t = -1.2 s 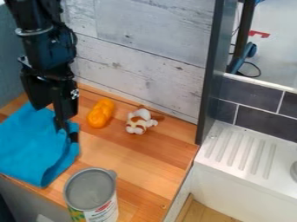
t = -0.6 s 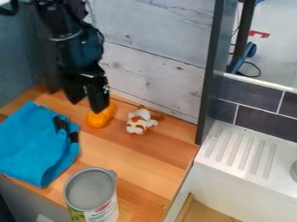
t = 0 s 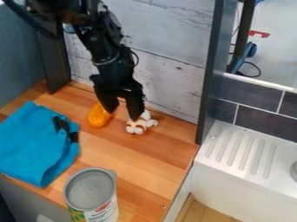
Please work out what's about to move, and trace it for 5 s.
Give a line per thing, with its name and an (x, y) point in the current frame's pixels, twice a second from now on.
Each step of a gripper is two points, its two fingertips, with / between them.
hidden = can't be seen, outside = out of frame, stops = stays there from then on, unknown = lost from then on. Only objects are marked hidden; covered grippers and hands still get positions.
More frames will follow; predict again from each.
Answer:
brown and white plush dog: (141, 121) (140, 121) (139, 120) (123, 106) (89, 86) (71, 81) (68, 85) (67, 92) (65, 100) (70, 100) (72, 99)
black robot gripper: (110, 111)/(135, 120) (119, 123)/(144, 130) (125, 129)/(145, 135) (111, 116)/(129, 122) (79, 97)/(98, 102) (61, 93)/(79, 95) (57, 97)/(74, 97) (55, 104)/(72, 104) (53, 111)/(70, 113) (50, 95)/(74, 98) (41, 86)/(68, 89)

